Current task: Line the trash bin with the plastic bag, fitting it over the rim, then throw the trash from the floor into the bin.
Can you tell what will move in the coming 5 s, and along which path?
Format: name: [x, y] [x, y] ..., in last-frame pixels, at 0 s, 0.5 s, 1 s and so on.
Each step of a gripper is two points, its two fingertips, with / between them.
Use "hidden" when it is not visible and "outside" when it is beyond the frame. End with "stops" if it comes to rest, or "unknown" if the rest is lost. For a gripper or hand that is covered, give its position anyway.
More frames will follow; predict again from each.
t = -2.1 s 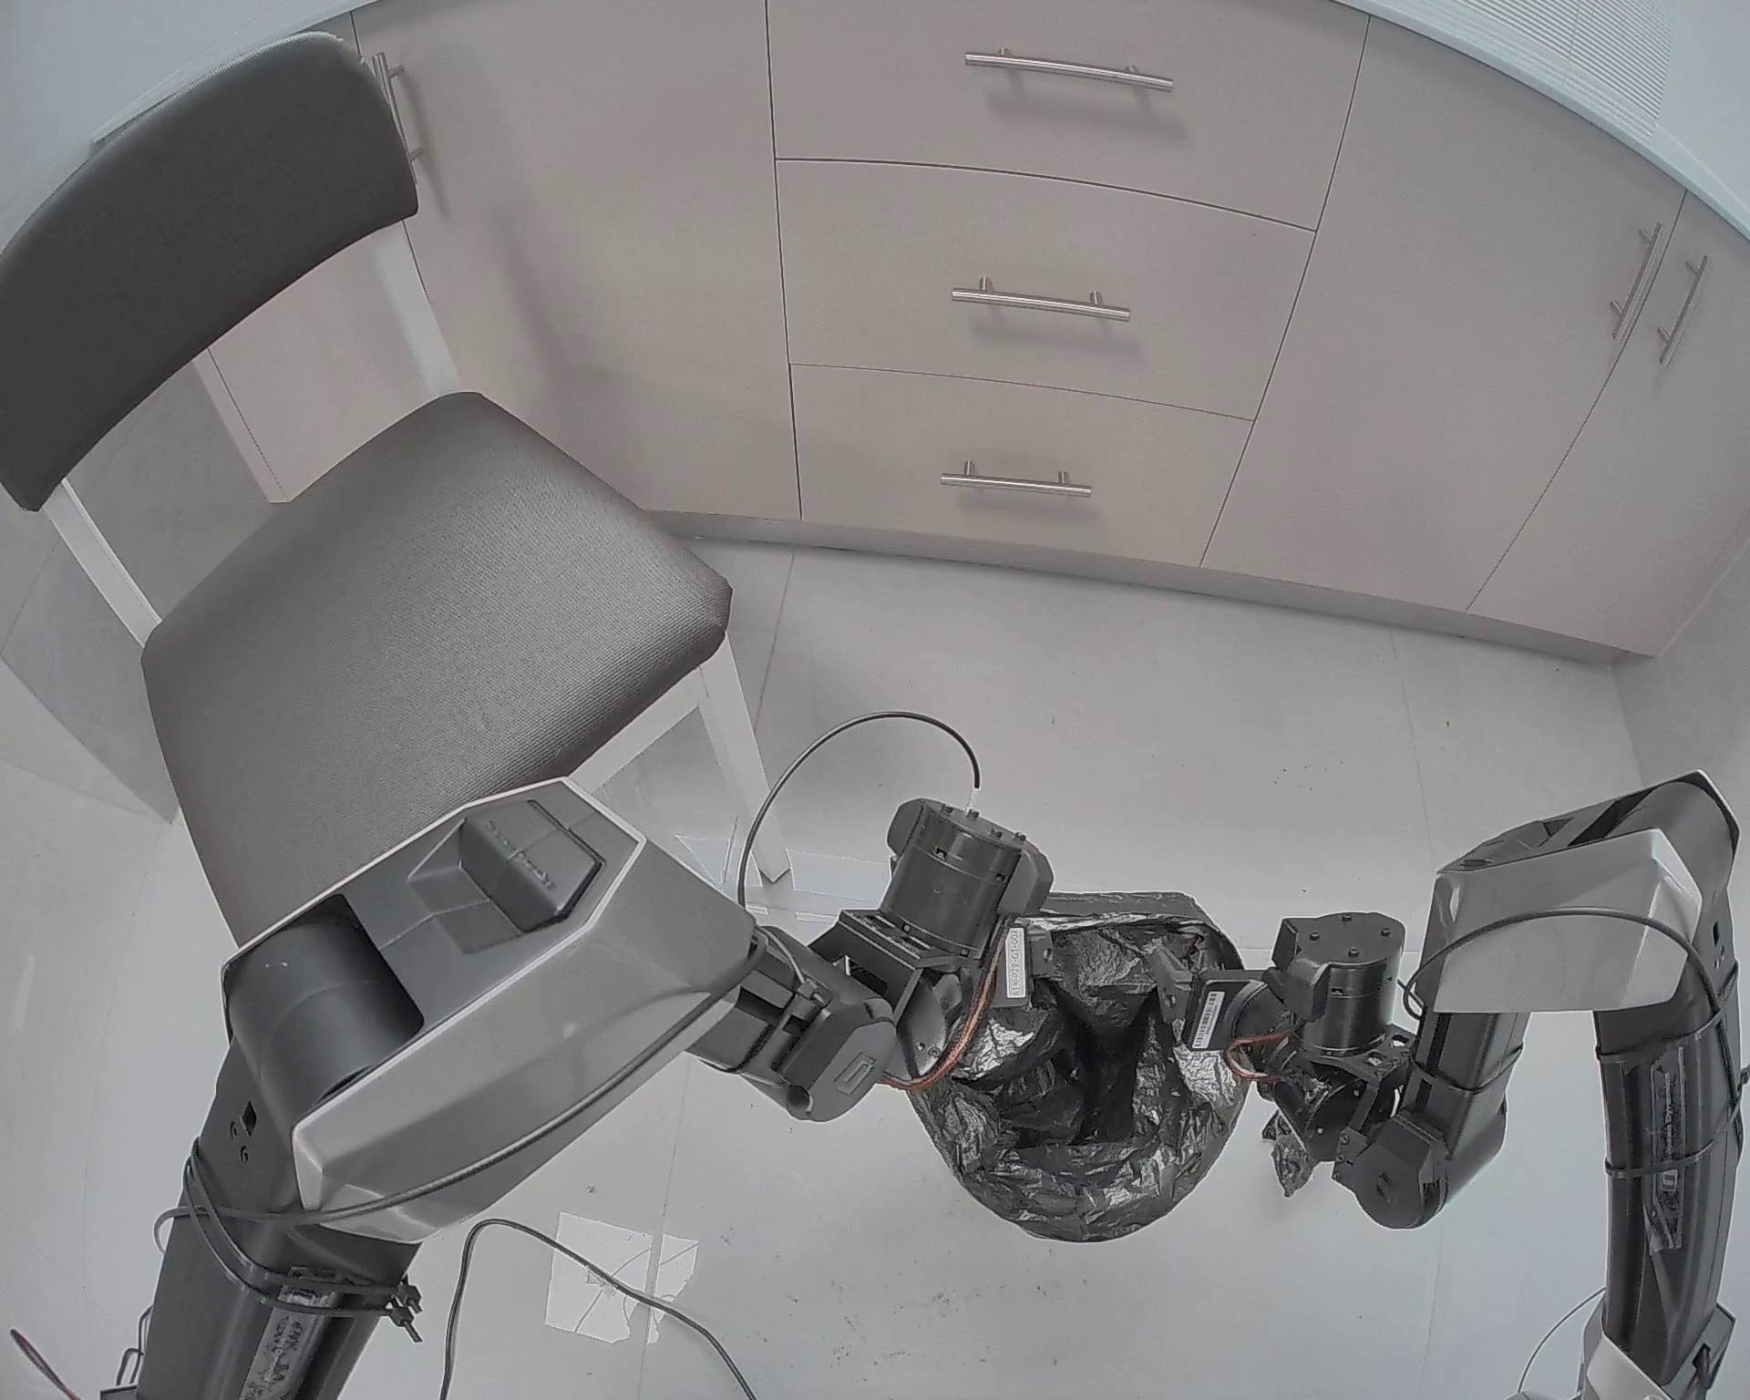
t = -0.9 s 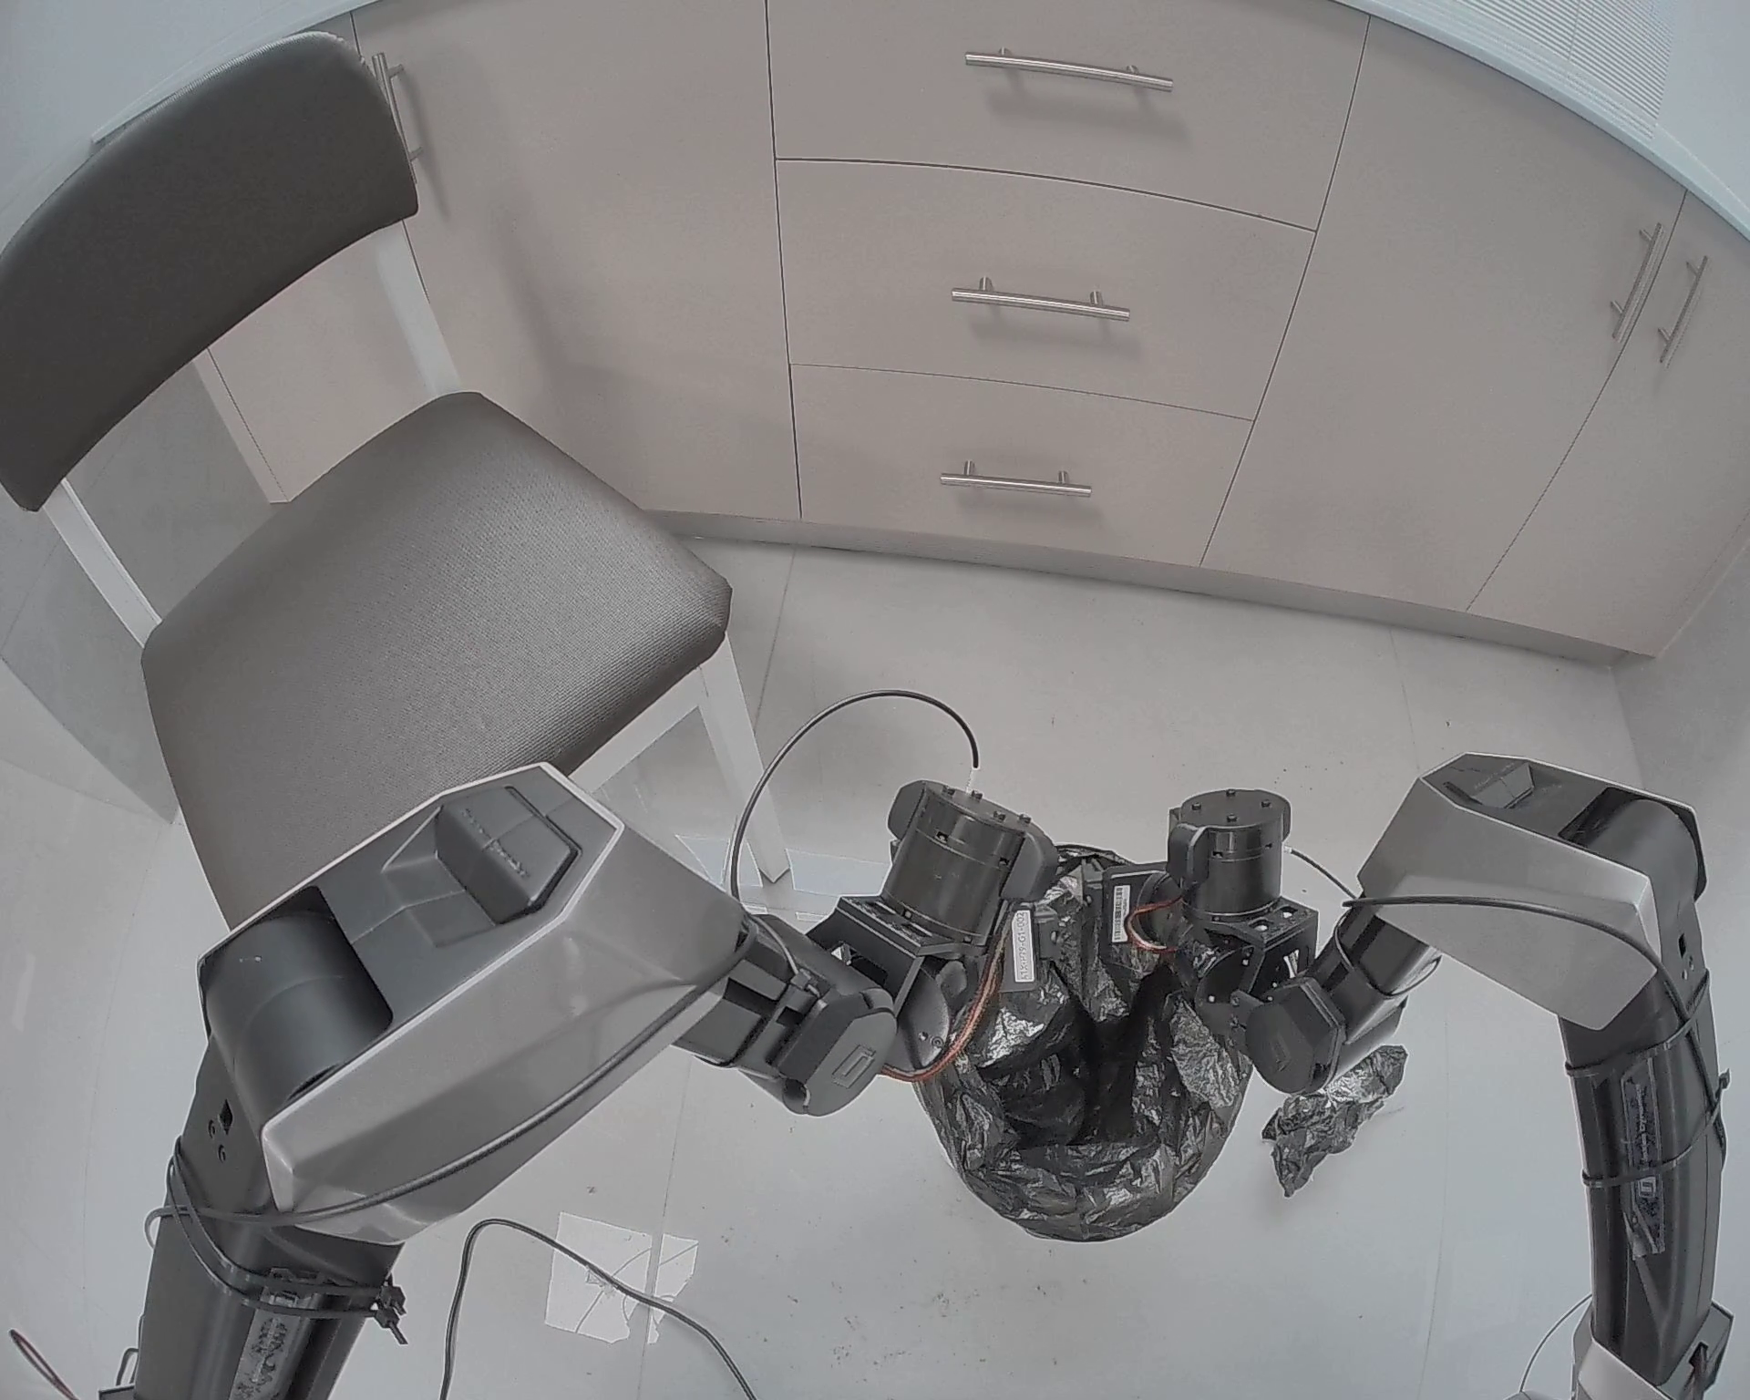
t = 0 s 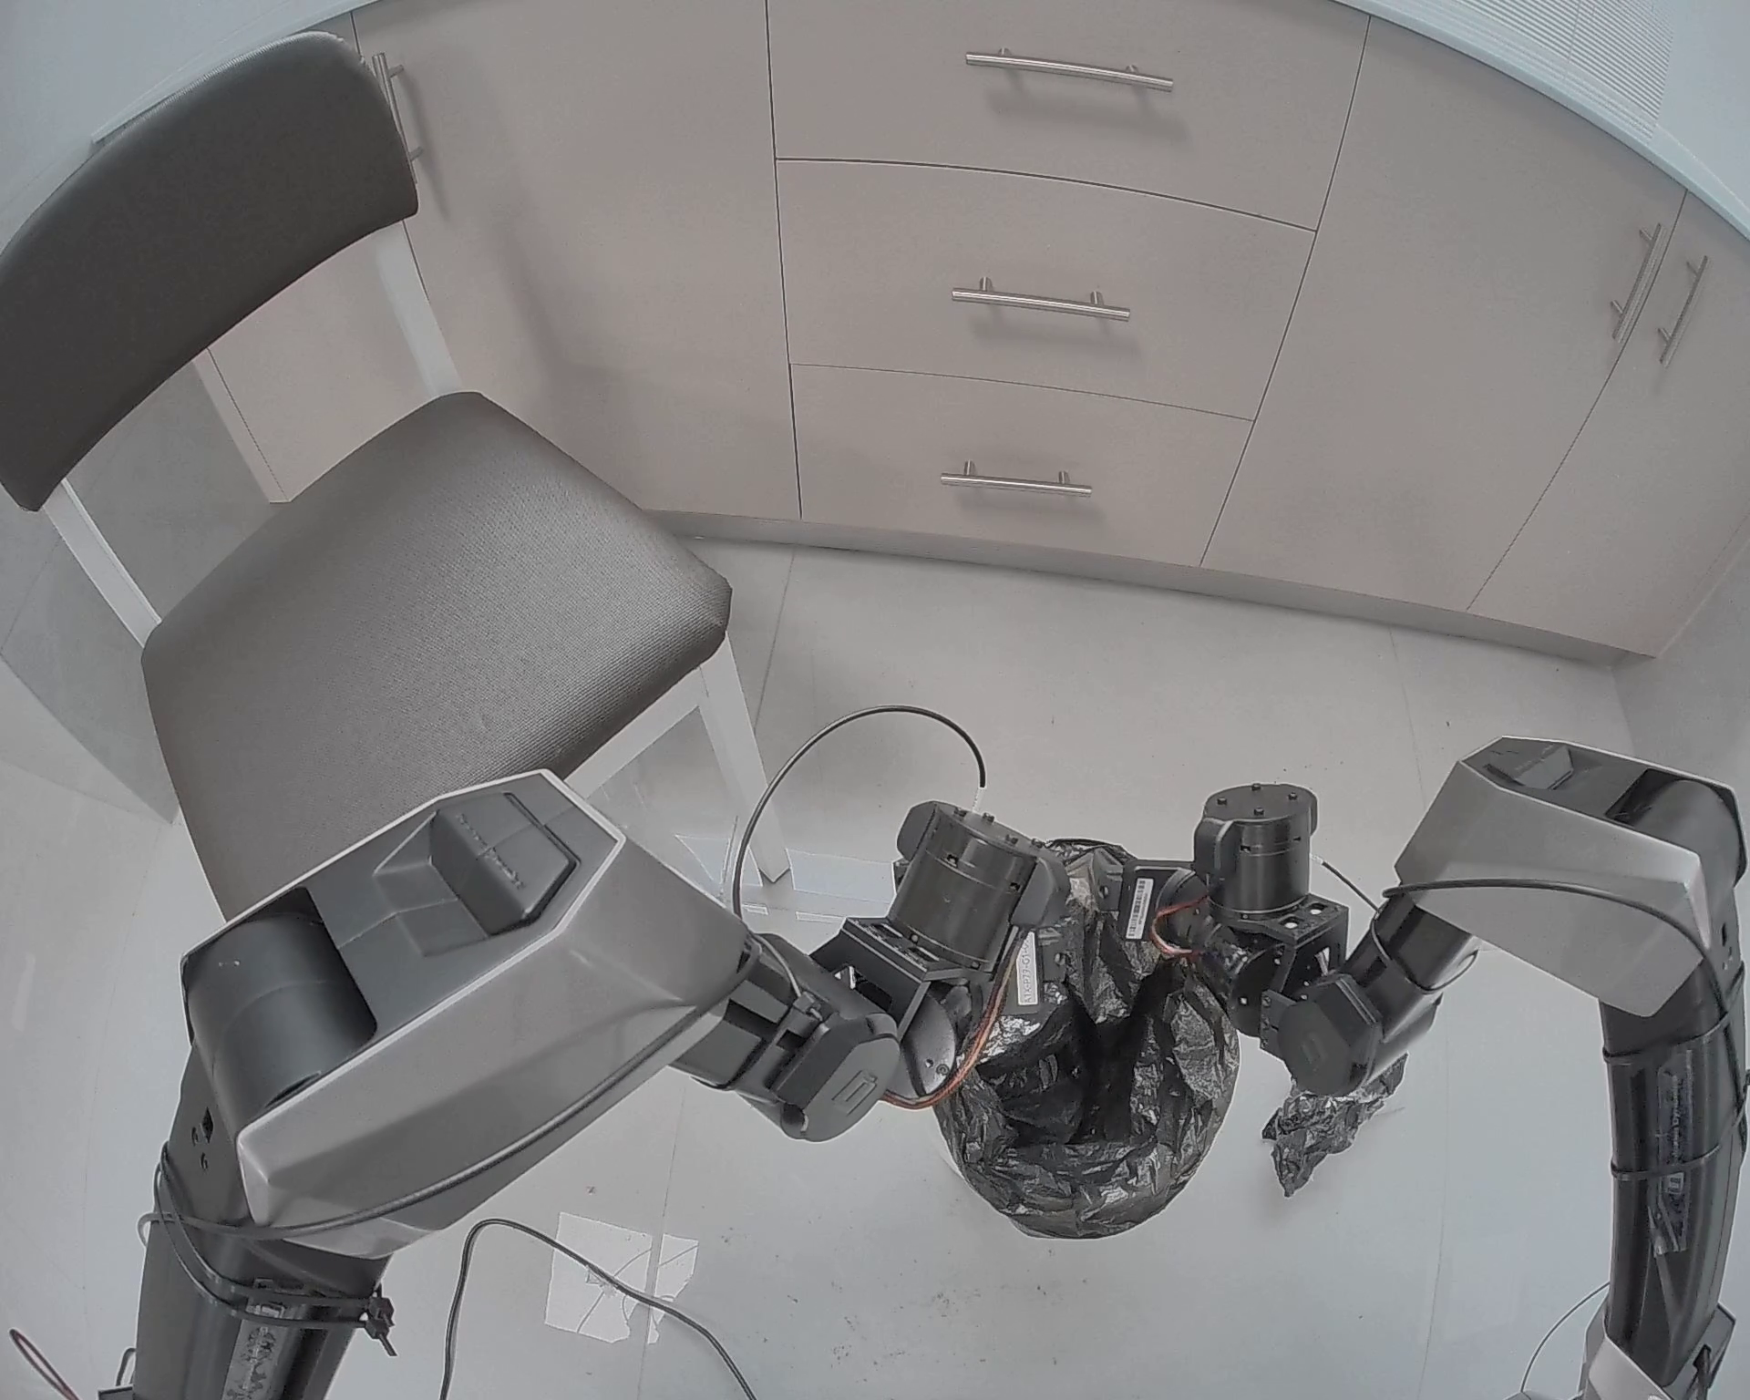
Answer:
black plastic bin liner: [1086, 1039] [1086, 1039] [1079, 1046] [1073, 1054] [1066, 1061] [1061, 1064] stops
robot's left gripper: [896, 952]/[1039, 943] [822, 999]/[966, 1004] [789, 1011]/[933, 1021] [760, 1010]/[901, 1022] [738, 1041]/[877, 1057] [720, 1071]/[857, 1090] [714, 1097]/[854, 1113] [789, 1098]/[940, 1112] [815, 1126]/[961, 1146] [816, 1151]/[958, 1175] [798, 1186]/[938, 1219]
robot's right gripper: [1105, 853]/[1224, 857] [1142, 874]/[1250, 900] [1147, 911]/[1254, 935] [1144, 916]/[1251, 939] [1144, 918]/[1250, 942] [1142, 925]/[1249, 948] [1106, 972]/[1217, 986] [1086, 1009]/[1198, 1017] [1092, 1001]/[1202, 1011] stops

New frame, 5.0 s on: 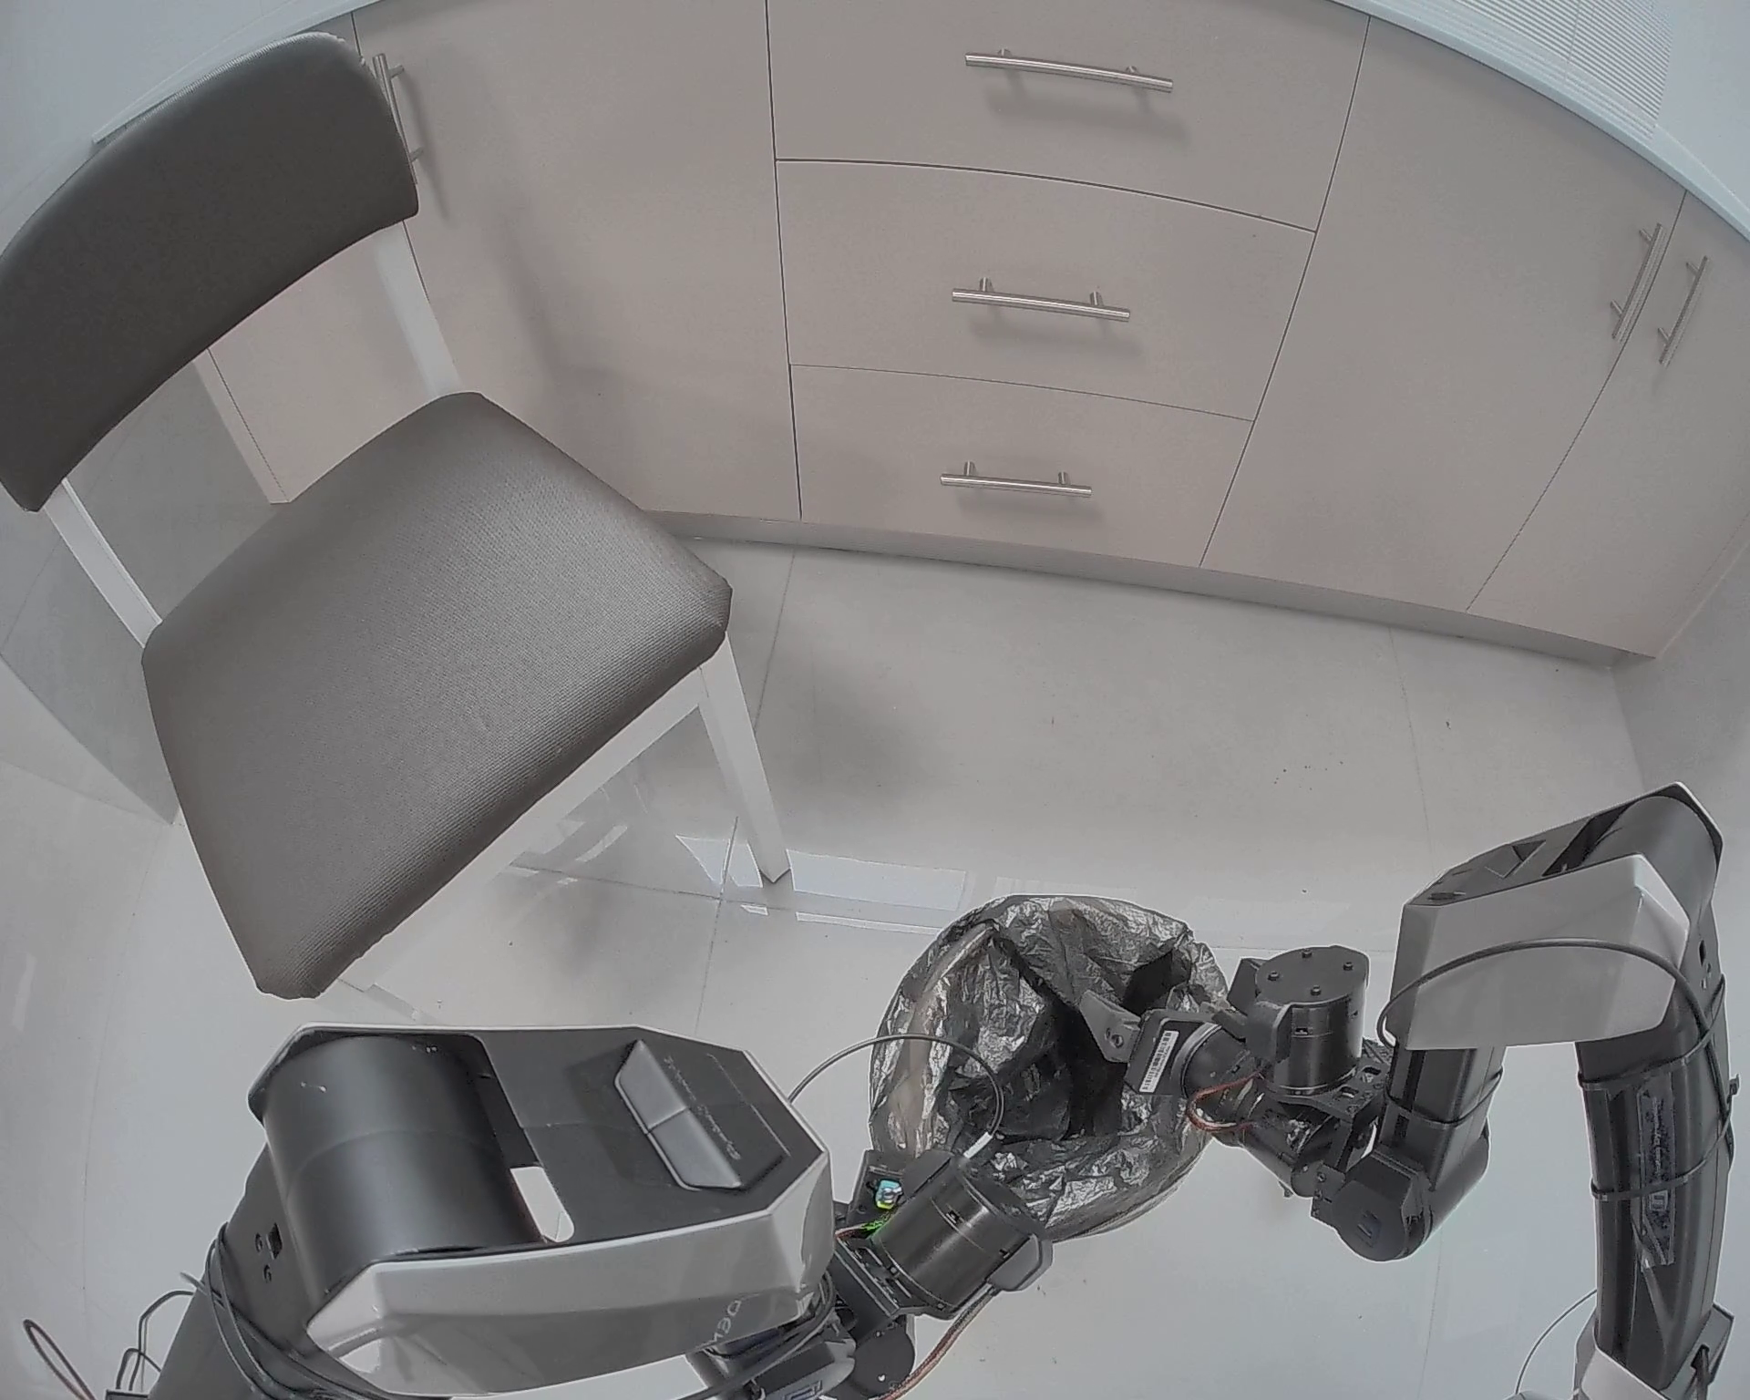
robot's left gripper: [798, 1186]/[938, 1219] [786, 1226]/[920, 1275] [844, 1271]/[994, 1298] [897, 1214]/[1039, 1222] [857, 1243]/[992, 1257] stops
robot's right gripper: [1092, 993]/[1202, 1004] [1093, 994]/[1203, 1006] [1118, 993]/[1230, 997] [1190, 939]/[1298, 950] [1162, 951]/[1267, 961] [1158, 999]/[1264, 1004] [1139, 1100]/[1254, 1094] [1152, 1144]/[1267, 1132] [1175, 1167]/[1293, 1145] [1157, 1093]/[1276, 1077] [1065, 995]/[1191, 971]

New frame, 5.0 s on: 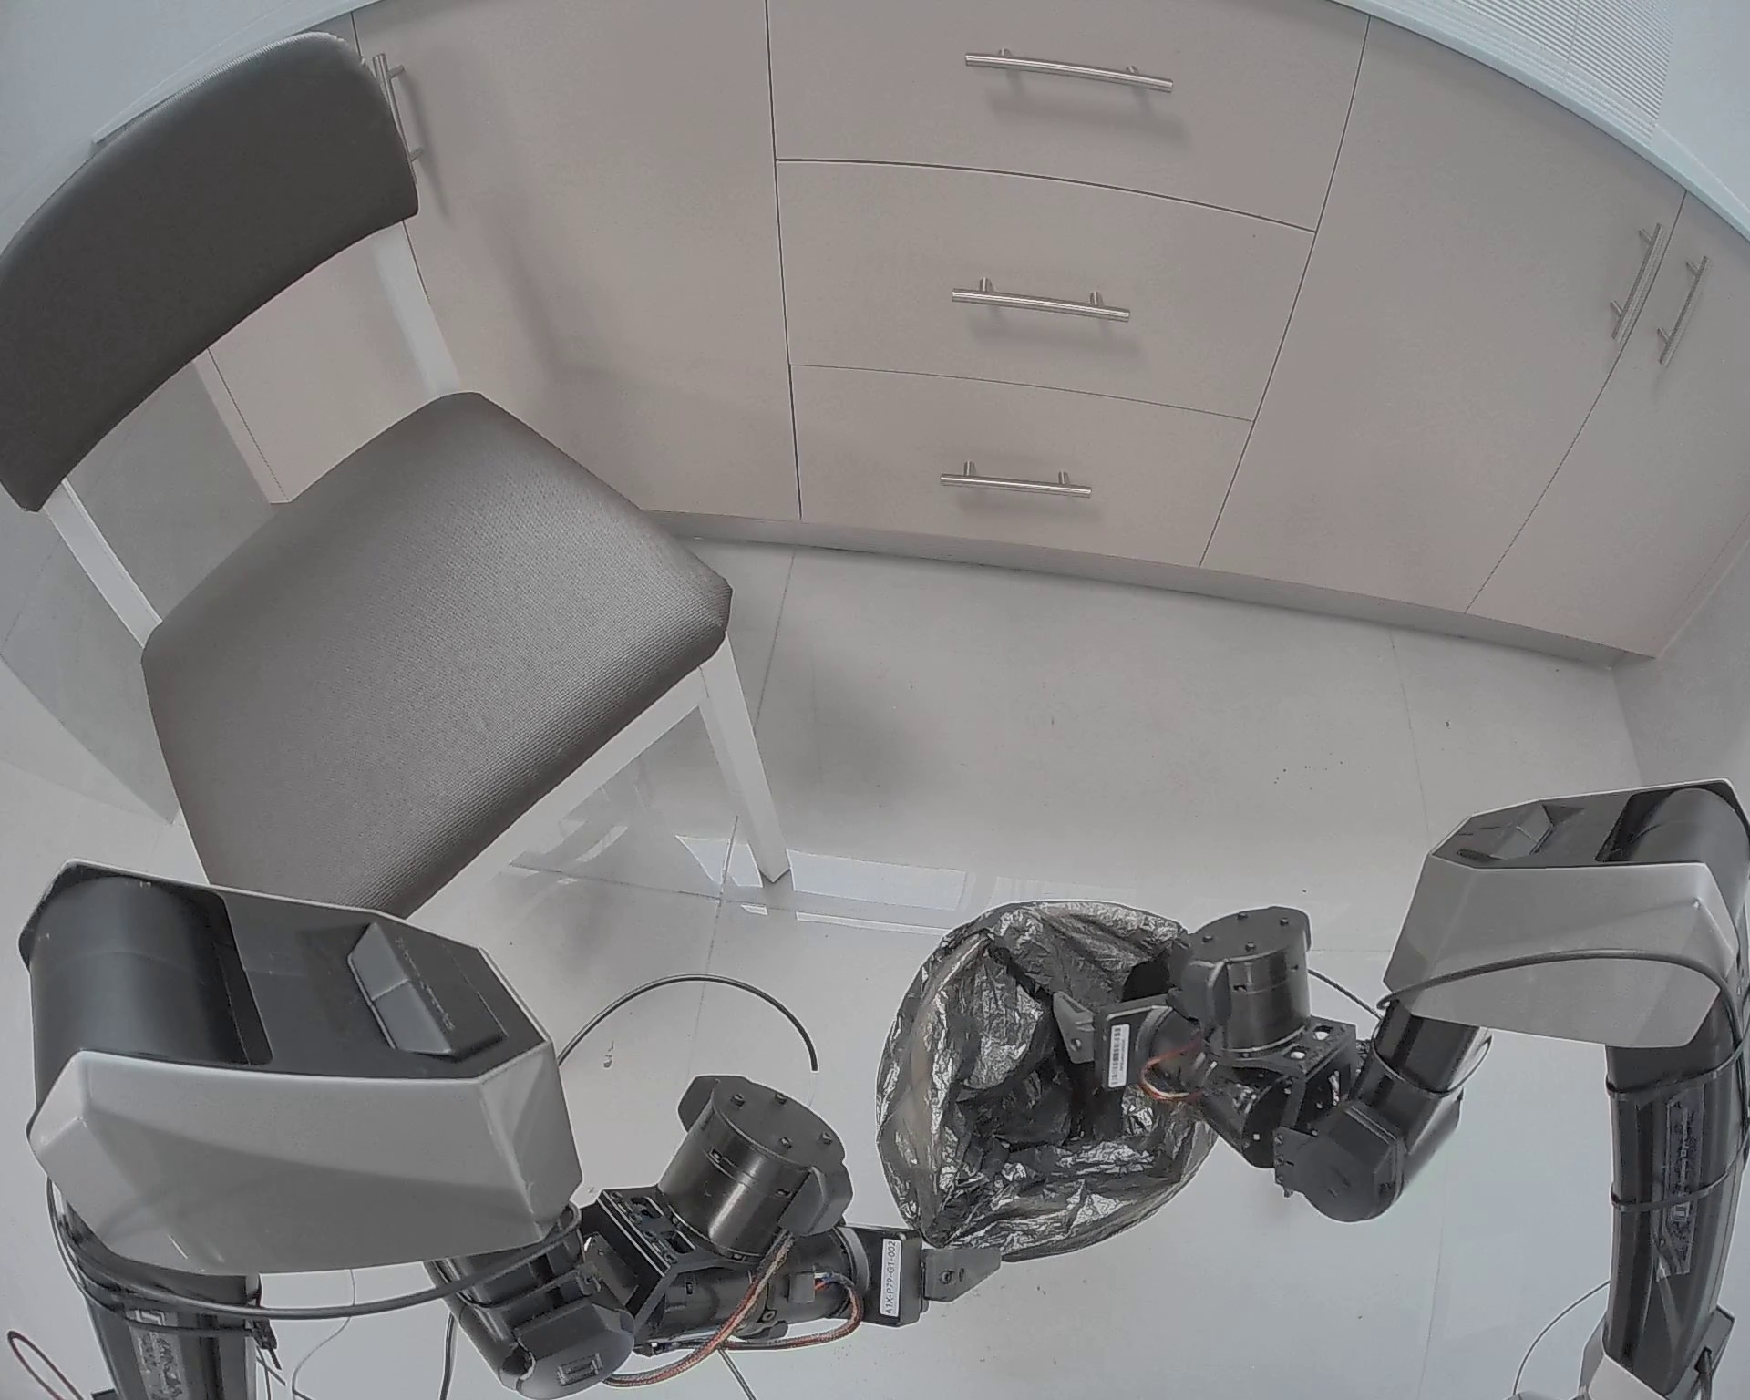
robot's right gripper: [1065, 995]/[1191, 971] [991, 970]/[1115, 946] [983, 986]/[1101, 962] [990, 998]/[1106, 975] [1014, 989]/[1136, 964] [1182, 954]/[1307, 931] [1324, 794]/[1433, 799] [1305, 723]/[1403, 748] [1310, 730]/[1402, 757] [1293, 879]/[1382, 892] [1308, 1081]/[1397, 1075]

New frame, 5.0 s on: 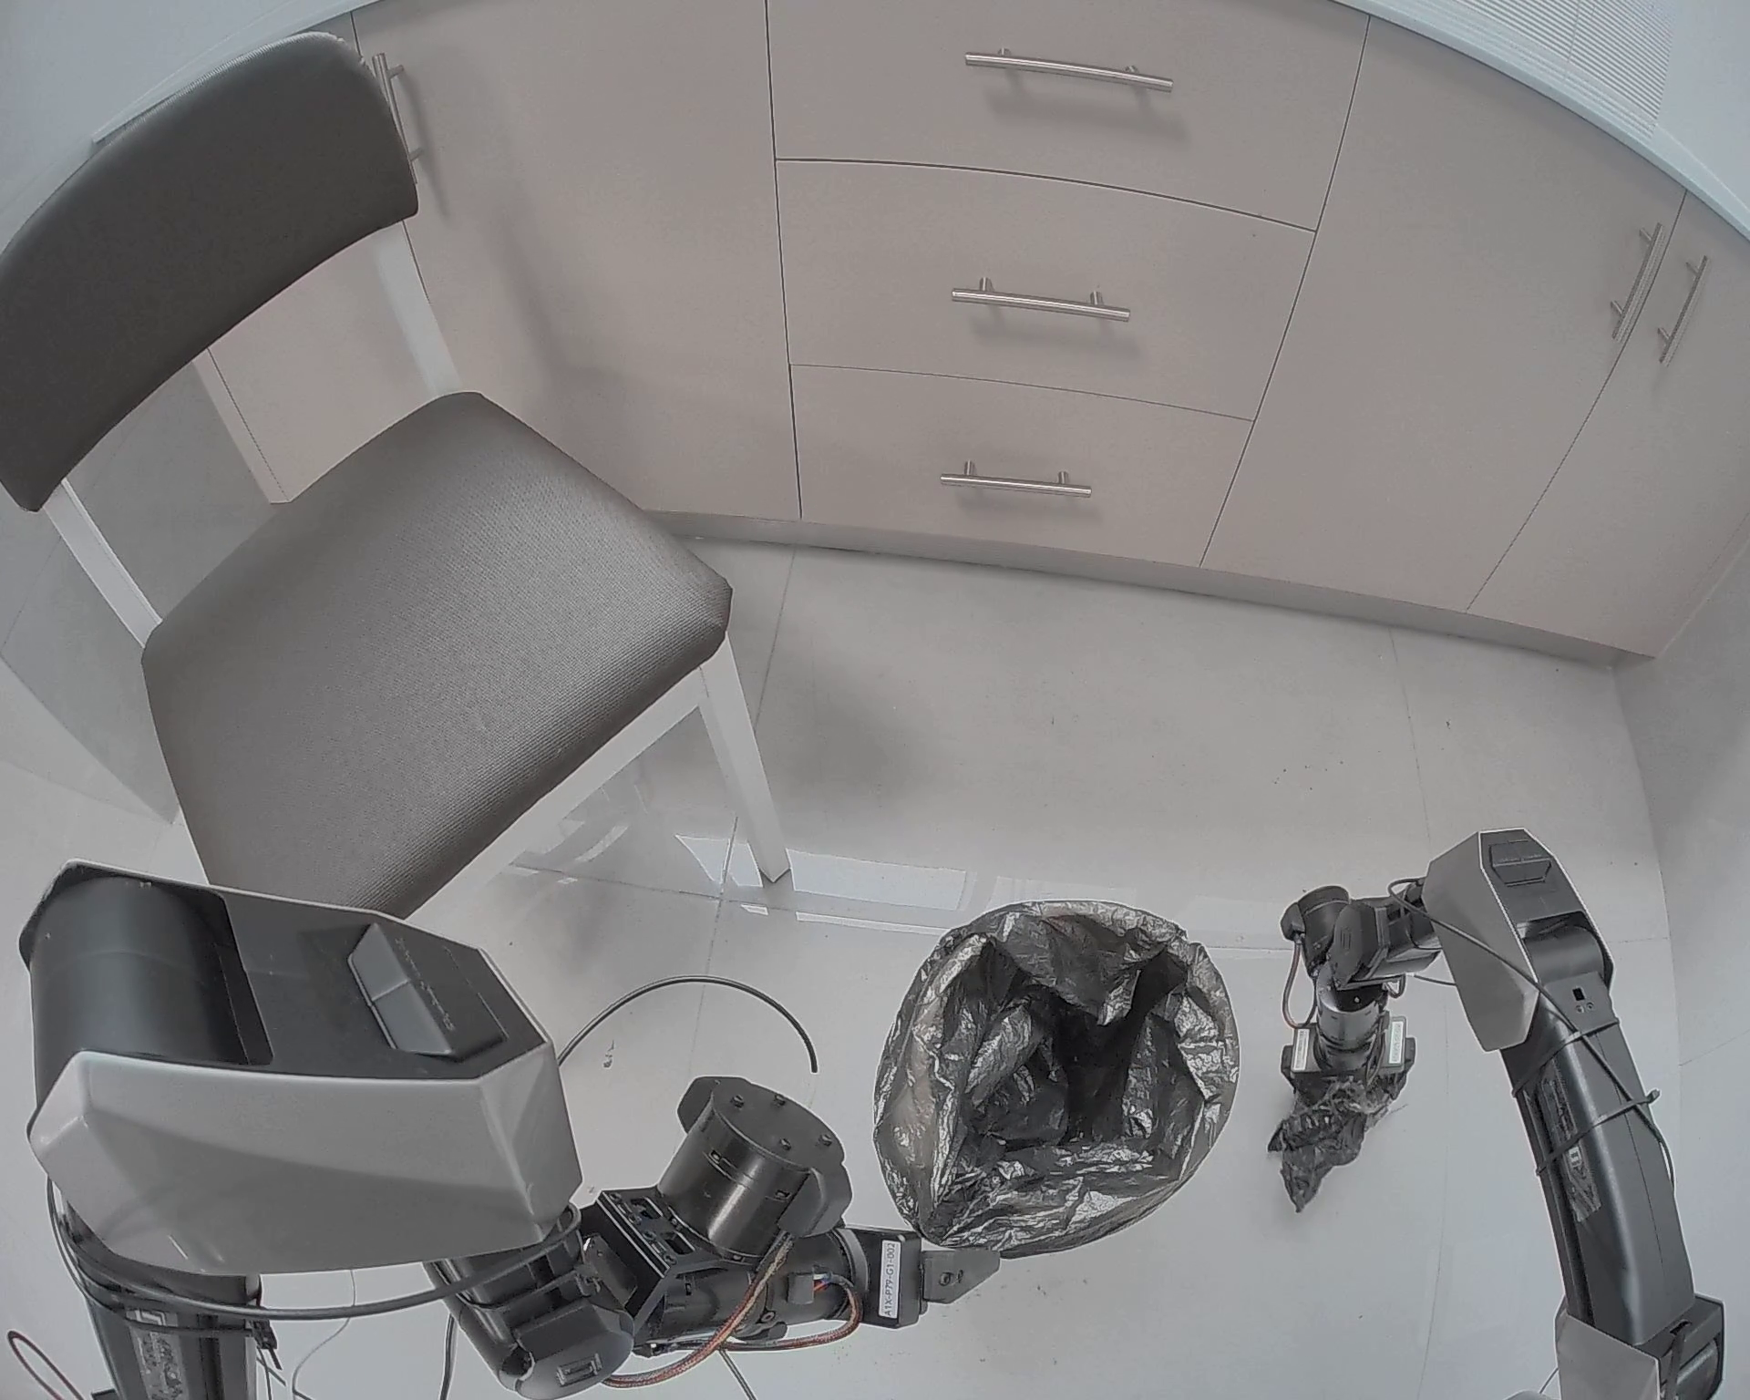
crumpled black plastic trash: [1332, 1124] [1349, 1145] [1366, 1151] [1373, 1162] [1373, 1233] [1375, 1236] [1355, 1210] [1330, 1182] [1284, 1152] [1206, 1120] [1137, 1094]
robot's right gripper: [1308, 1081]/[1397, 1075] [1325, 1115]/[1414, 1109] [1334, 1133]/[1421, 1131] [1376, 1135]/[1382, 1135] [1373, 1203]/[1380, 1202] [1369, 1230]/[1376, 1228] [1335, 1151]/[1344, 1149] [1301, 1117]/[1312, 1112] [1234, 1101]/[1244, 1095] [1127, 1042]/[1137, 1037] [1100, 1033]/[1110, 1029]

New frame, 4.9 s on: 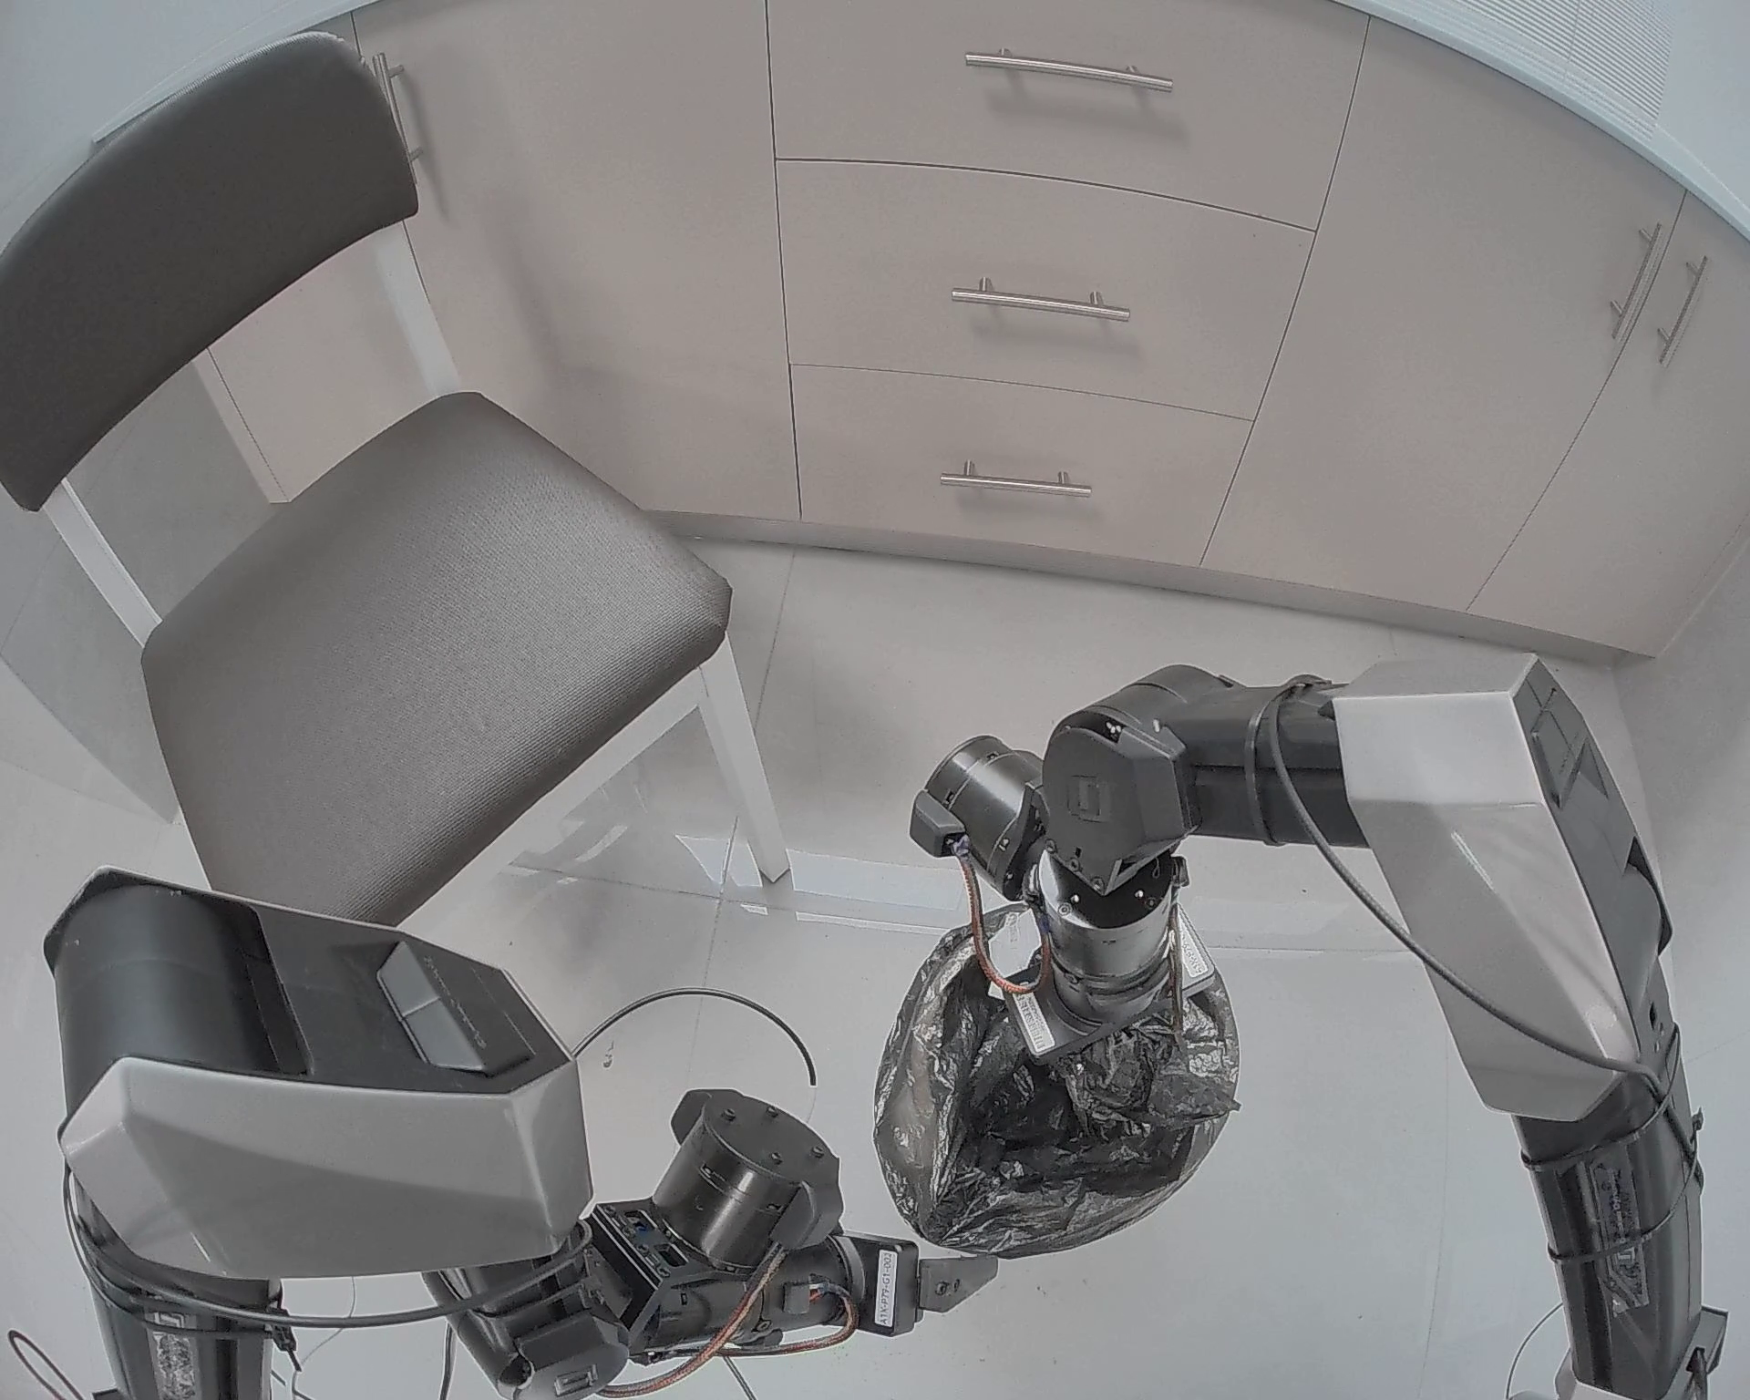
crumpled black plastic trash: [1143, 1094] [1135, 1096] [1110, 1094] [1071, 1092] [1047, 1091] [1045, 1091] [1043, 1092] [1039, 1094] [1031, 1107] stops
robot's right gripper: [1101, 1030]/[1111, 1026] [1099, 1037]/[1109, 1032] [1051, 1054]/[1148, 1010] [1034, 1058]/[1169, 999] [1043, 1044]/[1141, 1000] [1072, 1016]/[1078, 1014] [1046, 1019]/[1051, 1018] [1045, 1024]/[1050, 1022] [1047, 1046]/[1052, 1045] [1067, 1063]/[1071, 1062] [1055, 1035]/[1060, 1033]

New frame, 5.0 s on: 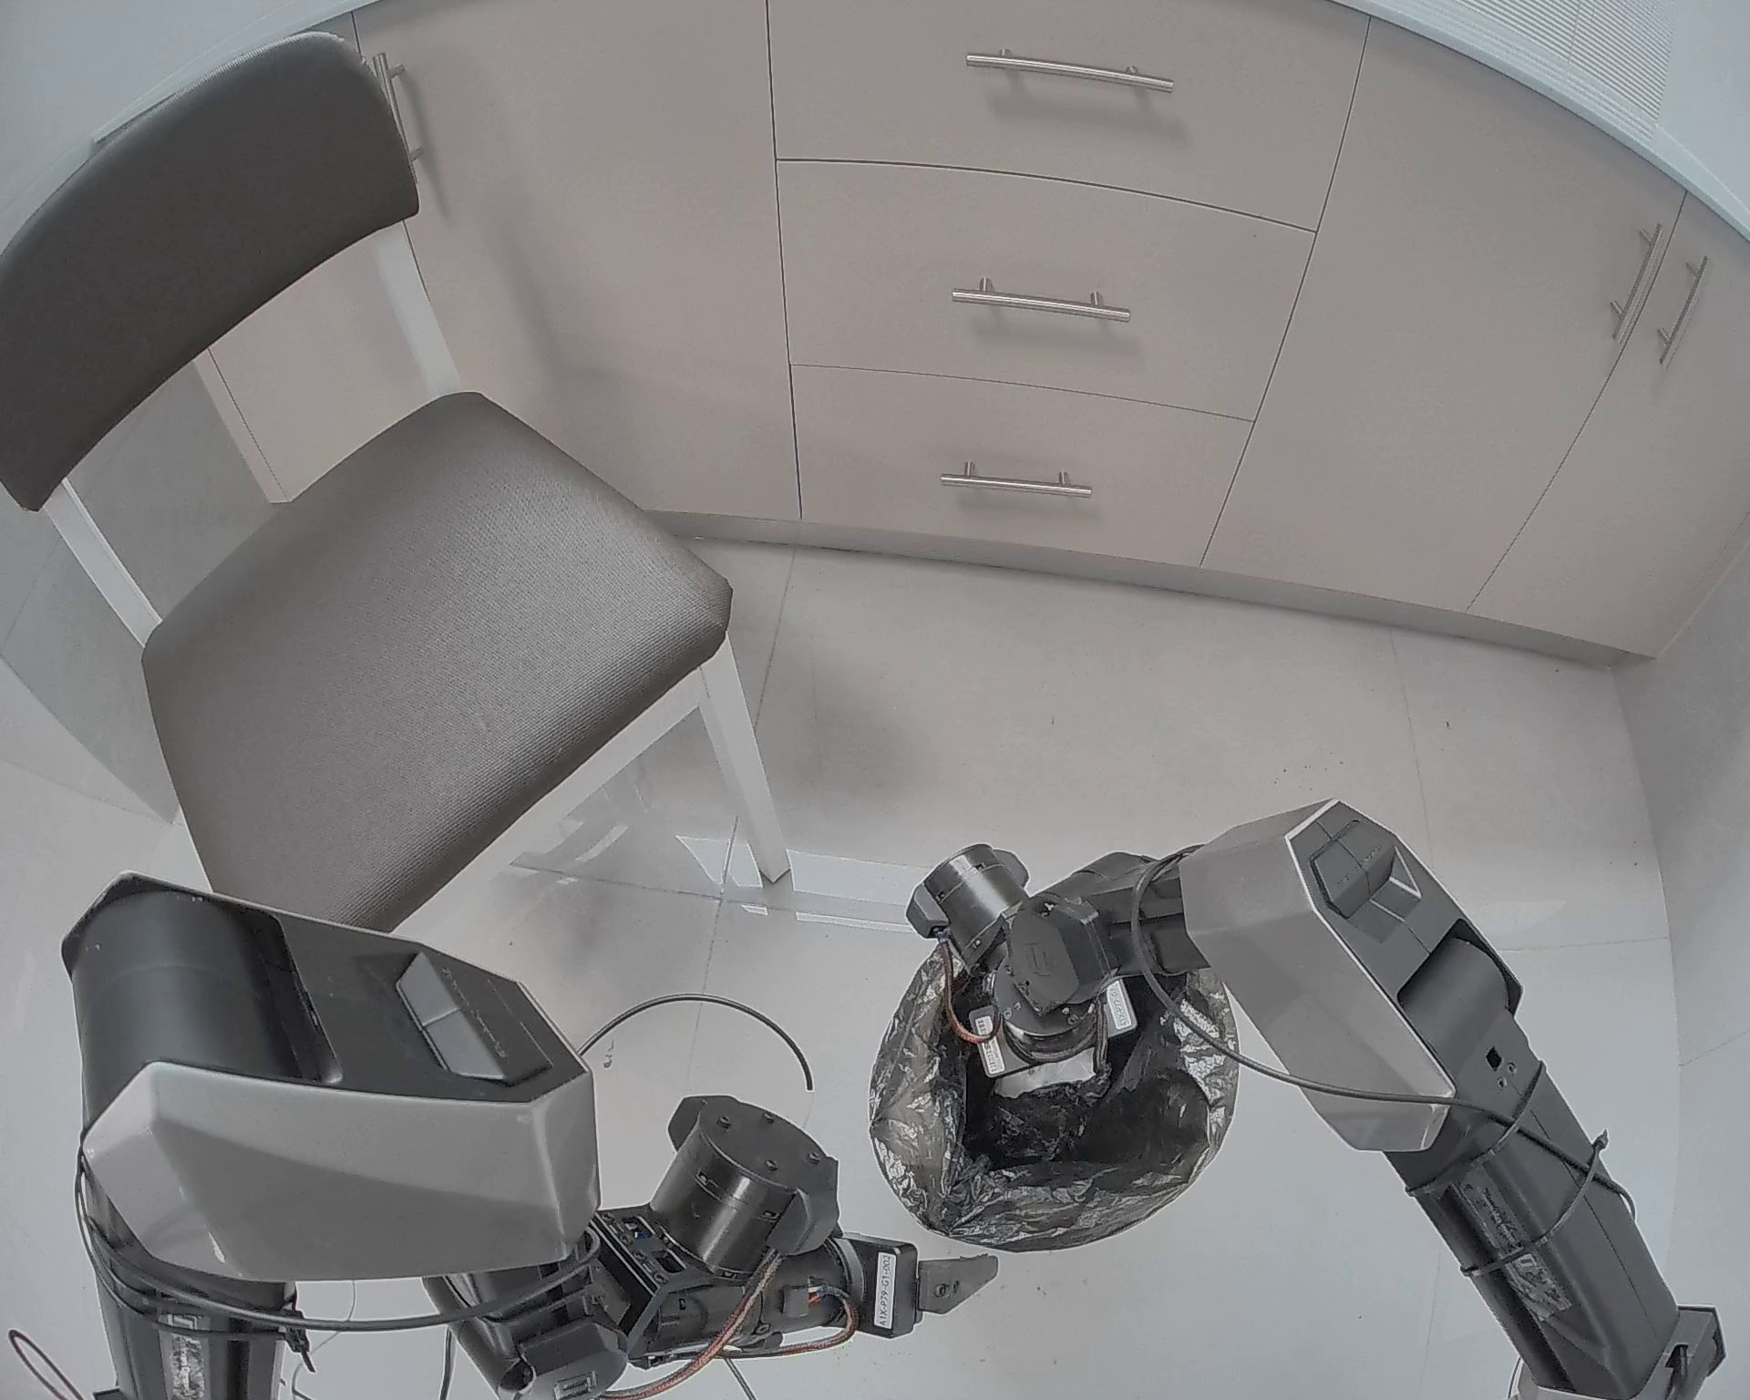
robot's left gripper: [857, 1248]/[989, 1269] [857, 1248]/[989, 1269] [861, 1241]/[992, 1262] [861, 1244]/[992, 1265] [861, 1244]/[991, 1265] [857, 1235]/[988, 1254] [711, 1073]/[852, 1087] [324, 923]/[449, 920] [3, 993]/[82, 1009] outside/[80, 1134] [74, 1166]/[191, 1228]
robot's right gripper: [1055, 1035]/[1060, 1033] [1073, 1066]/[1078, 1065] [1090, 1087]/[1094, 1085] [1076, 1045]/[1080, 1043] [1073, 988]/[1078, 986] [1299, 925]/[1305, 922] [1591, 806]/[1597, 804] outside outside outside outside

